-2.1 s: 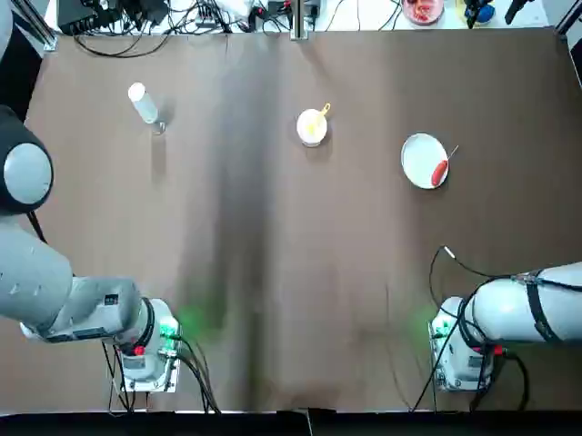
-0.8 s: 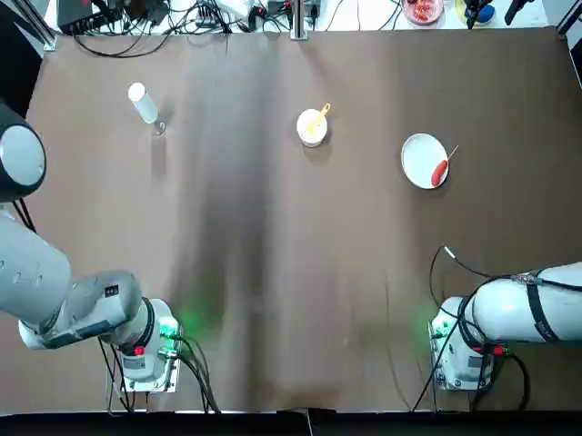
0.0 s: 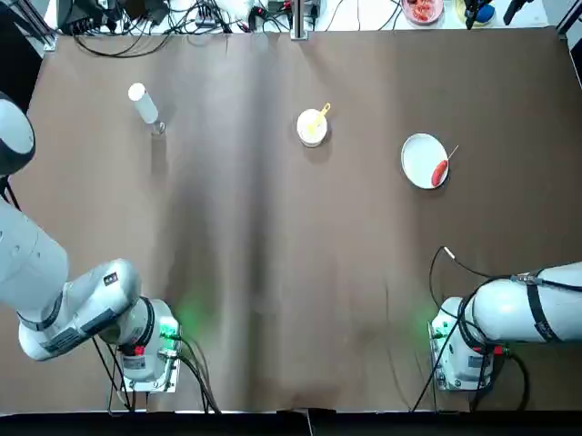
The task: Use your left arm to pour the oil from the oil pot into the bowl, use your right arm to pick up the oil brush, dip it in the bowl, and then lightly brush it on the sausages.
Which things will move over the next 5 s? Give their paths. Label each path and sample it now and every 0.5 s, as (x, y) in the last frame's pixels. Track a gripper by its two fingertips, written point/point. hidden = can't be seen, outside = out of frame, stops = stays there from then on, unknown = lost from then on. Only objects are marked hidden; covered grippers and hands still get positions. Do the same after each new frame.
clear oil bottle with white cap: (146, 108) (146, 108) (146, 108) (146, 108) (146, 108) (146, 108) (146, 108) (146, 108) (147, 108) (155, 98) (176, 73)
left gripper: (102, 25)/(125, 13) (115, 48)/(120, 18) (113, 74)/(115, 43) (119, 99)/(122, 71) (125, 111)/(126, 84) (134, 116)/(133, 89) (139, 120)/(137, 93) (144, 124)/(142, 97) (154, 124)/(151, 100) (163, 109)/(161, 91) (183, 86)/(182, 68)
right gripper: (469, 29)/(507, 25) (469, 29)/(507, 25) (466, 28)/(503, 24) (467, 31)/(504, 26) (468, 37)/(504, 31) (469, 34)/(504, 29) (467, 31)/(502, 27) (466, 28)/(500, 25) (464, 31)/(498, 28) (458, 35)/(493, 31) (457, 36)/(492, 32)

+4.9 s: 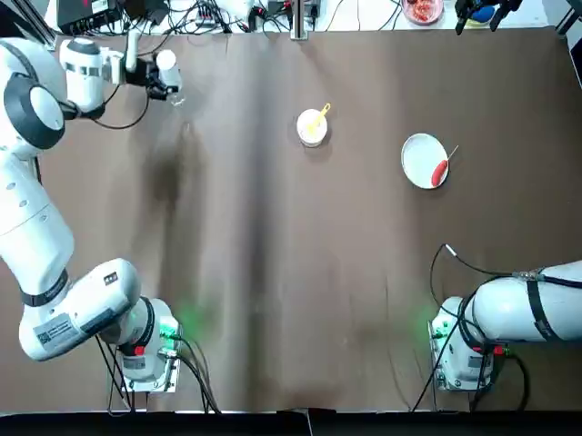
clear oil bottle with white cap: (170, 77) (193, 64) (236, 73) (258, 90) (275, 97) (287, 98) (281, 92) (254, 76) (221, 72) (186, 69) (153, 70)
left gripper: (178, 90)/(176, 71) (198, 78)/(200, 61) (237, 88)/(241, 69) (259, 105)/(270, 83) (278, 113)/(293, 89) (290, 115)/(306, 91) (283, 108)/(298, 85) (255, 92)/(265, 70) (223, 88)/(230, 67) (190, 84)/(193, 65) (159, 85)/(159, 65)
right gripper: (458, 35)/(493, 31) (454, 40)/(489, 36) (447, 44)/(481, 38) (437, 53)/(469, 46) (424, 59)/(454, 56) (418, 59)/(447, 61) (419, 57)/(447, 60) (411, 56)/(438, 63) (384, 66)/(408, 73) (357, 78)/(376, 82) (335, 86)/(349, 87)

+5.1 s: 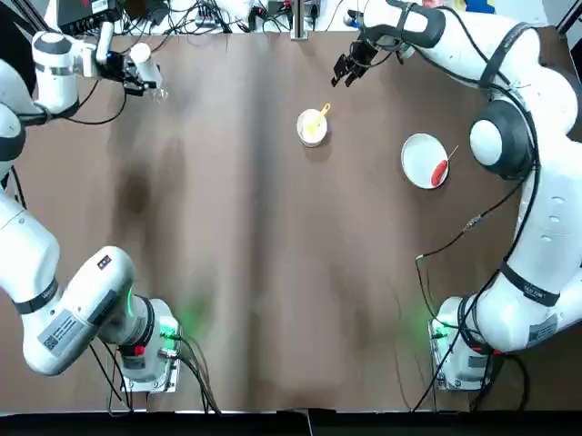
clear oil bottle with white cap: (149, 71) (132, 83) (129, 102) (132, 106) stops
orange-handled oil brush: (317, 121) (317, 121) (317, 121) (316, 121) (316, 122) (316, 123) (316, 120) (328, 111) (343, 100) (390, 121) (436, 142)
left gripper: (156, 85)/(156, 66) (140, 95)/(138, 77) (137, 112)/(135, 94) (141, 117)/(139, 99) (139, 121)/(137, 96) (123, 127)/(122, 94) (97, 100)/(103, 73) (141, 87)/(146, 71) (195, 76)/(198, 72) (186, 62)/(199, 65) (176, 47)/(199, 59)
right gripper: (334, 86)/(347, 86) (331, 97)/(339, 97) (326, 104)/(334, 104) (324, 111)/(329, 112) (323, 112)/(327, 113) (323, 112)/(327, 113) (321, 107)/(325, 108) (334, 93)/(338, 94) (349, 78)/(353, 79) (393, 99)/(396, 99) (436, 119)/(440, 119)

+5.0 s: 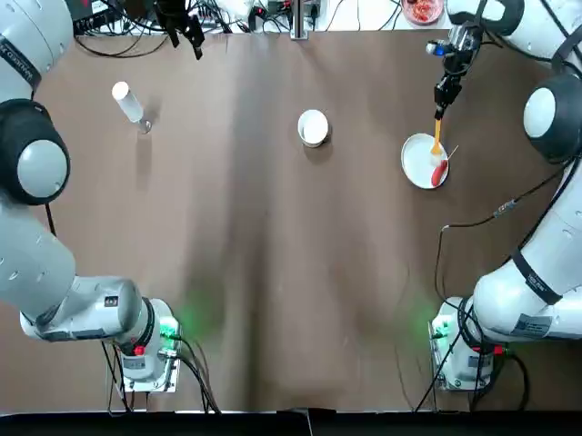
orange-handled oil brush: (436, 142) (434, 157) (436, 153) (437, 148) (438, 144) (439, 149) (437, 156) (434, 161) (418, 160) (387, 146) (350, 127)
white plate: (425, 161) (425, 161) (425, 161) (425, 161) (425, 161) (427, 163) (429, 165) (430, 169) stops
red sausage on a stick: (439, 172) (439, 172) (439, 172) (439, 172) (439, 172) (440, 176) (440, 181) (440, 186) stops
left gripper: (176, 47)/(199, 59) (160, 46)/(188, 54) (146, 47)/(176, 53) (134, 46)/(165, 49) (122, 44)/(155, 44) (109, 43)/(145, 41) (98, 41)/(133, 36) (104, 52)/(138, 44) (105, 53)/(140, 46) (107, 53)/(141, 46) (110, 52)/(143, 45)
right gripper: (436, 119)/(440, 119) (431, 135)/(435, 135) (434, 133)/(437, 133) (434, 128)/(437, 128) (434, 124)/(437, 124) (434, 129)/(438, 129) (431, 137)/(435, 137) (427, 143)/(431, 143) (414, 140)/(417, 140) (387, 123)/(391, 124) (356, 105)/(359, 106)

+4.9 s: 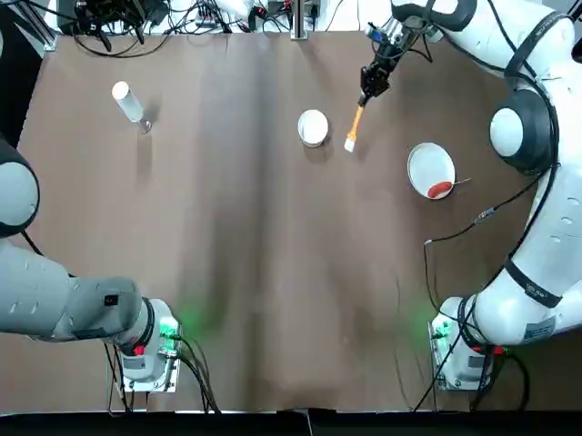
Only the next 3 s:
orange-handled oil brush: (355, 128) (339, 122) (323, 116) (319, 119) stops
right gripper: (359, 105)/(363, 106) (346, 103)/(349, 105) (332, 101)/(335, 103) (327, 106)/(332, 109) (326, 104)/(333, 113) (336, 99)/(345, 108) (379, 72)/(392, 79)

